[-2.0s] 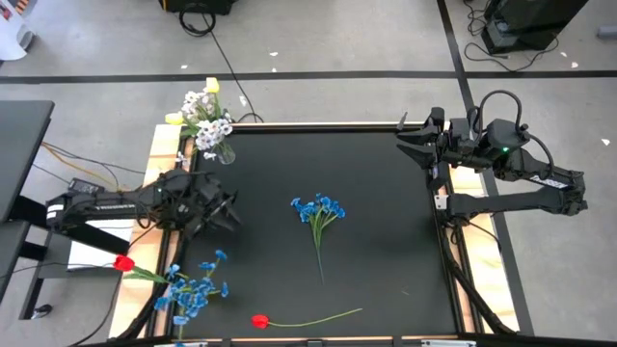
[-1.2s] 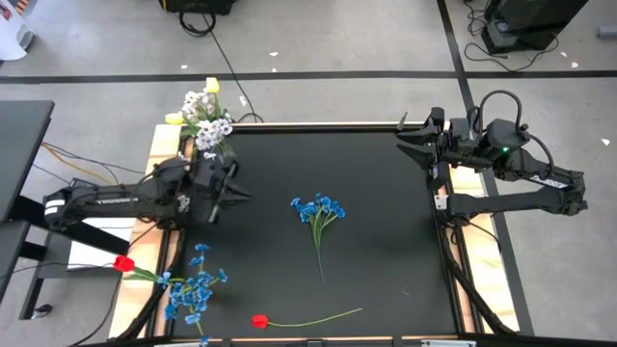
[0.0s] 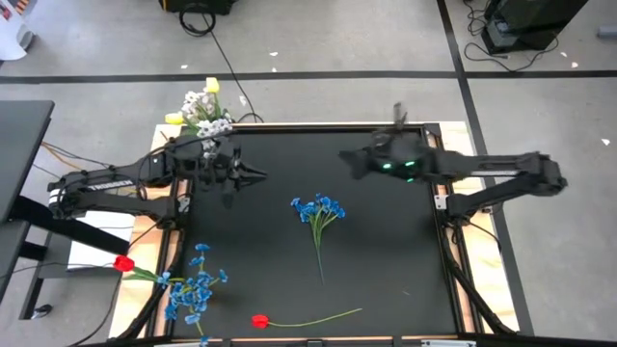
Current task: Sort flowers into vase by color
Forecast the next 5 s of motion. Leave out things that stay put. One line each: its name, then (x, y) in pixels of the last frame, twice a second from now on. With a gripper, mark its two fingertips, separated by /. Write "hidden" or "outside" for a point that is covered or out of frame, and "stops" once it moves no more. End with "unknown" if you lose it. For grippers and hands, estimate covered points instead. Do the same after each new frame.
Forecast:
blue flower bunch: (318, 216) (318, 216) (318, 216) (317, 217) (317, 217) (312, 218) (300, 220) (305, 191) (306, 162) (296, 146) (294, 148)
left gripper: (268, 173)/(267, 177) (261, 189)/(259, 192) (259, 191)/(257, 194) (258, 190)/(256, 195) (256, 189)/(255, 197) (255, 189)/(255, 198) (255, 189)/(255, 198) (258, 187)/(257, 195) (268, 182)/(266, 192) (288, 173)/(285, 188) (298, 176)/(297, 188)
right gripper: (339, 157)/(339, 151) (314, 209)/(316, 197) (313, 241)/(313, 222) (315, 241)/(314, 226) (316, 240)/(316, 230) (315, 240)/(314, 233) (310, 238)/(309, 234) (308, 214)/(308, 210) (304, 189)/(304, 185) (296, 173)/(296, 169) (293, 174)/(293, 171)

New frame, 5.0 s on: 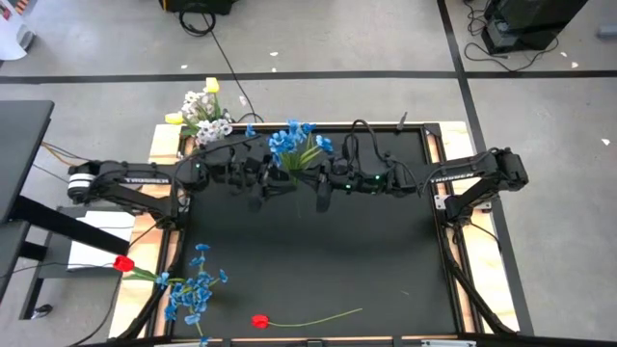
blue flower bunch: (294, 148) (292, 149) (276, 145) (263, 139) (256, 134) (253, 133) (251, 132) (251, 133) (251, 134) (251, 135) (215, 147)
left gripper: (298, 176)/(297, 188) (301, 181)/(300, 185) (286, 176)/(285, 180) (275, 170)/(274, 173) (268, 164)/(267, 167) (265, 163)/(264, 166) (262, 161)/(261, 164) (261, 162)/(260, 165) (261, 163)/(260, 166) (260, 164)/(259, 167) (227, 171)/(226, 174)
right gripper: (293, 174)/(293, 171) (293, 177)/(293, 171) (323, 164)/(327, 154) (364, 155)/(367, 148) (396, 154)/(398, 152) (405, 164)/(406, 161) (414, 174)/(415, 171) (410, 179)/(411, 176) (402, 184)/(403, 181) (395, 189)/(396, 186) (393, 190)/(394, 187)

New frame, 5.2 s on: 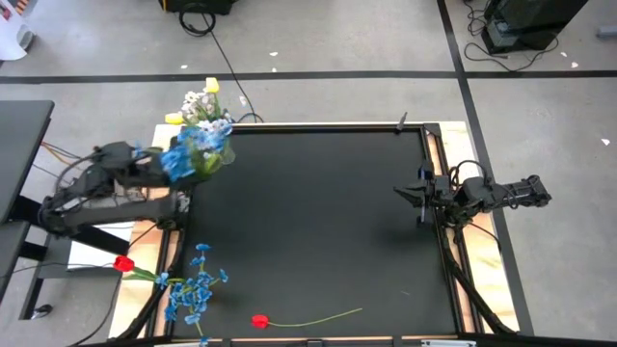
blue flower bunch: (198, 152) (139, 206) (138, 221) (134, 223) (185, 192) (193, 203) (174, 233) (154, 248) (152, 254) (156, 261) (156, 268)
left gripper: (210, 174)/(209, 177) (174, 226)/(172, 229) (163, 240)/(161, 243) (159, 242)/(157, 245) (191, 224)/(189, 227) (196, 233)/(194, 236) (184, 252)/(181, 254) (172, 260)/(169, 262) (169, 262)/(166, 264) (170, 265)/(165, 267) (174, 267)/(160, 270)

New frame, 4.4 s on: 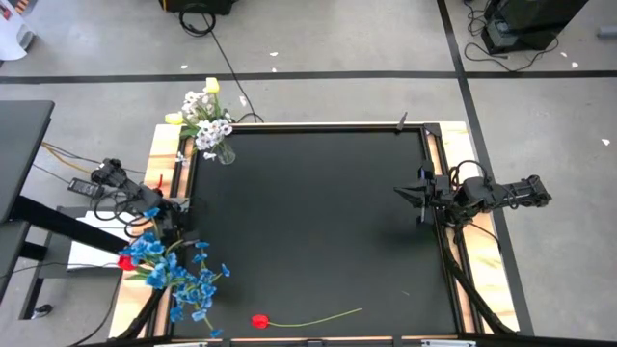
blue flower bunch: (156, 259) (156, 266) (156, 273) (156, 279) stops
left gripper: (169, 264)/(166, 266) (173, 266)/(161, 269) (178, 269)/(155, 272) (180, 263)/(152, 270) (178, 246)/(151, 261) (192, 227)/(168, 249) (260, 204)/(251, 231) (300, 199)/(293, 220) (313, 195)/(311, 216) (287, 189)/(287, 207) (259, 181)/(260, 200)
right gripper: (393, 190)/(394, 187) (393, 190)/(394, 187) (393, 190)/(394, 187) (393, 190)/(394, 187) (393, 190)/(394, 187) (393, 190)/(394, 187) (393, 190)/(394, 187) (396, 186)/(397, 183) (410, 169)/(412, 166) (396, 184)/(396, 181) (350, 225)/(350, 221)

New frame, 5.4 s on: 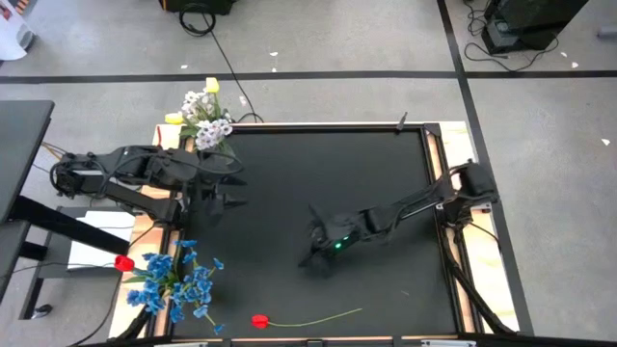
red tulip: (292, 320) (292, 320) (292, 320) (292, 322) (290, 327) (287, 319) (272, 287) (239, 229) (236, 171) (240, 163) (242, 162)
left gripper: (248, 183)/(249, 201) (243, 185)/(244, 204) (240, 187)/(242, 206) (242, 185)/(244, 204) (241, 185)/(243, 205) (238, 187)/(240, 206) (233, 182)/(234, 203) (211, 159)/(211, 182) (201, 152)/(203, 173) (234, 157)/(236, 178) (242, 166)/(243, 174)
right gripper: (299, 267)/(298, 263) (301, 290)/(297, 286) (303, 312)/(297, 305) (302, 326)/(297, 312) (298, 328)/(296, 322) (291, 320)/(289, 314) (271, 287)/(271, 283) (242, 230)/(243, 227) (233, 169)/(234, 165) (234, 160)/(236, 156) (236, 161)/(238, 157)

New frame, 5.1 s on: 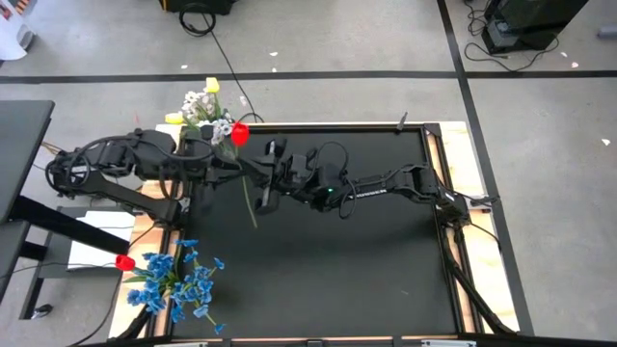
red tulip: (243, 162) (236, 180) (204, 201) (177, 220) (168, 231) (162, 240) (161, 242) (165, 244) (164, 248) (172, 257) (188, 262)
left gripper: (244, 168)/(244, 173) (234, 181)/(233, 185) (207, 203)/(205, 206) (183, 223)/(180, 226) (175, 234)/(173, 237) (171, 243)/(169, 246) (171, 246)/(168, 249) (173, 247)/(170, 250) (174, 250)/(169, 253) (176, 255)/(163, 259) (179, 256)/(161, 262)
right gripper: (236, 161)/(238, 157) (237, 172)/(241, 156) (236, 168)/(236, 156) (234, 164)/(232, 155) (232, 163)/(231, 153) (230, 164)/(229, 156) stops

